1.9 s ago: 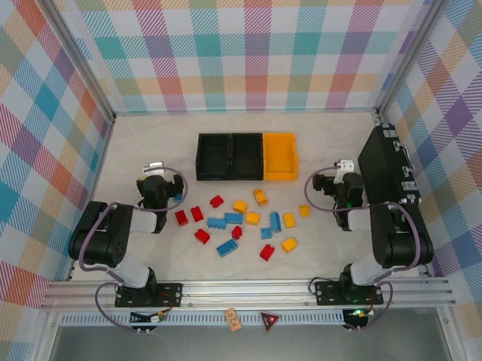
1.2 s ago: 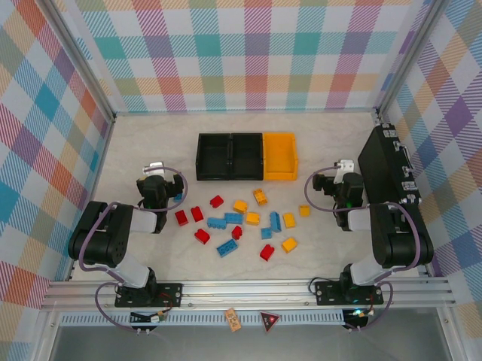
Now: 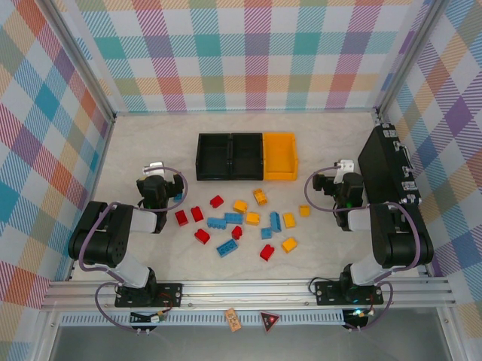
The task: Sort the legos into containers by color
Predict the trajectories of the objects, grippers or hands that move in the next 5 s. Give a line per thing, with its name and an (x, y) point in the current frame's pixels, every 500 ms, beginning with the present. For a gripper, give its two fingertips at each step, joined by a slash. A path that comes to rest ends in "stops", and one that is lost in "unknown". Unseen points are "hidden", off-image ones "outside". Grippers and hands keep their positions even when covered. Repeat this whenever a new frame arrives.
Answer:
yellow lego brick: (260, 196) (260, 196) (260, 196) (260, 196) (260, 196) (260, 196) hidden hidden hidden hidden (276, 162)
robot's left gripper: (148, 178)/(173, 174) (144, 163)/(170, 157) (166, 175)/(183, 166) (188, 200)/(204, 192) (195, 204)/(210, 197) (197, 204)/(212, 197) (216, 198)/(230, 193) (223, 199)/(239, 196) (223, 198)/(238, 195) (219, 198)/(235, 194) (215, 202)/(231, 199)
robot's right gripper: (320, 173)/(345, 173) (323, 154)/(349, 156) (292, 167)/(310, 172) (261, 189)/(278, 189) (254, 200)/(268, 197) (260, 198)/(267, 196) (269, 173)/(276, 173) (274, 164)/(281, 164) (273, 168)/(283, 168) (274, 166)/(287, 166) (279, 178)/(293, 179)

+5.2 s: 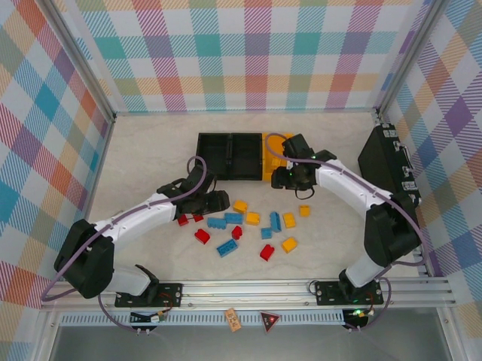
red lego brick: (197, 214) (197, 214) (199, 211) (211, 198) (232, 177) (245, 168) (249, 166) hidden (247, 163) stops
robot's left gripper: (209, 206)/(225, 203) (190, 214)/(208, 209) (194, 213)/(203, 210) (206, 195)/(214, 193) (230, 173)/(237, 172) (241, 166)/(248, 165) (240, 166)/(252, 165) (236, 171)/(248, 170) (239, 193)/(251, 192) (240, 200)/(251, 199) (241, 201)/(253, 200)
robot's right gripper: (276, 184)/(290, 185) (270, 193)/(284, 194) (268, 195)/(282, 196) (264, 193)/(277, 194) (264, 190)/(277, 191) (269, 190)/(282, 191) (270, 192)/(283, 193) (277, 193)/(291, 195) (283, 203)/(298, 205) (283, 219)/(297, 221) (285, 219)/(292, 220)

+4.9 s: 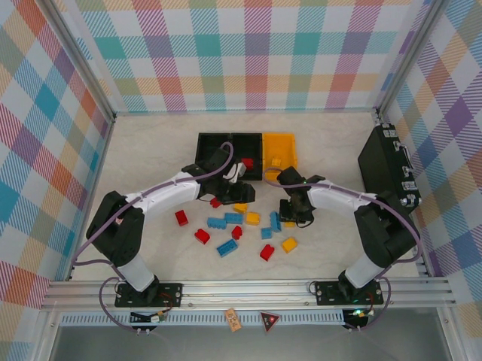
yellow lego brick: (288, 220) (288, 219) (288, 210) hidden hidden hidden hidden (286, 159) stops
robot's left gripper: (241, 201)/(253, 200) (240, 203)/(252, 202) (239, 203)/(251, 202) (238, 201)/(250, 199) (237, 201)/(249, 199) (236, 202)/(248, 200) (228, 197)/(241, 195) (210, 202)/(223, 199) (209, 218)/(229, 216) (210, 219)/(229, 220) (205, 216)/(226, 218)
robot's right gripper: (285, 220)/(293, 221) (284, 218)/(293, 219) (283, 211)/(291, 211) (276, 166)/(283, 167) (280, 162)/(288, 162) (279, 161)/(290, 161) (279, 160)/(291, 161) (274, 180)/(286, 181) (273, 190)/(285, 192) (273, 197)/(286, 199) (272, 197)/(285, 199)

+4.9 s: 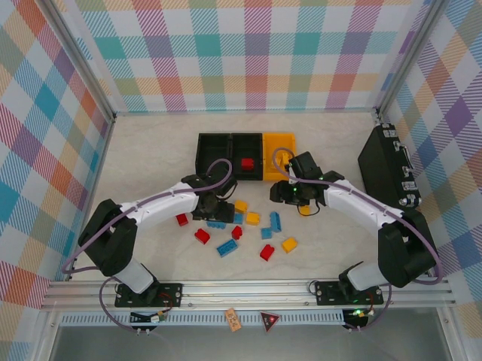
long blue lego brick: (216, 223) (216, 223) (214, 218) hidden (209, 166) (212, 163) (213, 164) (213, 165) hidden (213, 165) hidden
robot's left gripper: (205, 216)/(226, 218) (205, 220)/(225, 223) (207, 220)/(223, 223) (205, 190)/(222, 191) (200, 167)/(216, 166) (203, 161)/(218, 161) (202, 162)/(221, 162) (205, 159)/(224, 158) (202, 172)/(221, 171) (205, 197)/(223, 193) (208, 208)/(226, 203)
robot's right gripper: (273, 197)/(285, 199) (269, 207)/(281, 208) (267, 208)/(279, 210) (261, 199)/(273, 201) (261, 197)/(273, 200) (258, 195)/(269, 198) (258, 195)/(269, 197) (259, 194)/(271, 196) (264, 198)/(276, 200) (261, 202)/(274, 204) (260, 202)/(273, 203)

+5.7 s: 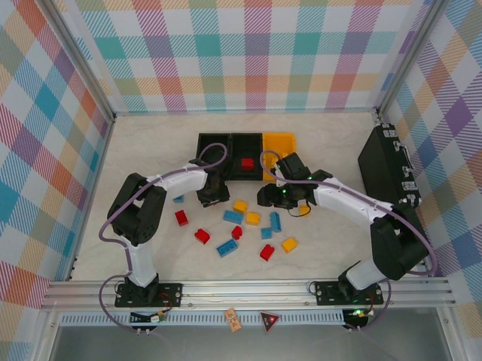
red lego brick: (216, 201) hidden hidden hidden (243, 161) (246, 164) (249, 166) stops
robot's left gripper: (212, 203)/(222, 200) (211, 201)/(220, 199) (219, 181)/(228, 179) (235, 163)/(244, 162) (247, 162)/(256, 160) (244, 164)/(259, 162) (239, 164)/(255, 161) (231, 185)/(246, 183) (228, 201)/(243, 200) (224, 215)/(243, 218) (224, 215)/(243, 218)
robot's right gripper: (259, 202)/(272, 204) (260, 204)/(272, 205) (260, 201)/(273, 203) (268, 192)/(280, 194) (271, 190)/(284, 192) (272, 192)/(285, 195) (272, 193)/(285, 195) (273, 198)/(286, 200) (270, 209)/(283, 211) stops

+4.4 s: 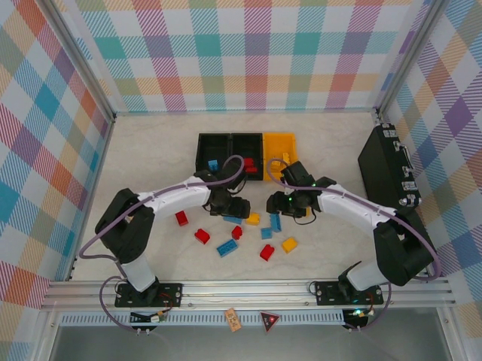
long blue lego brick: (233, 217) hidden hidden hidden hidden hidden (214, 151) (214, 155) (216, 159) hidden (216, 159)
robot's left gripper: (225, 213)/(244, 215) (222, 216)/(241, 219) (226, 215)/(241, 218) (221, 210)/(236, 213) (206, 181)/(222, 181) (204, 160)/(219, 159) (207, 152)/(222, 151) (204, 153)/(221, 153) (201, 155)/(220, 154) (206, 169)/(225, 167) (241, 198)/(259, 200)
robot's right gripper: (270, 210)/(283, 212) (271, 211)/(284, 213) (271, 211)/(284, 213) (268, 210)/(281, 212) (255, 189)/(267, 191) (248, 179)/(259, 181) (248, 179)/(259, 181) (250, 183)/(261, 185) (252, 184)/(264, 186) (267, 190)/(281, 192) (292, 199)/(309, 201)

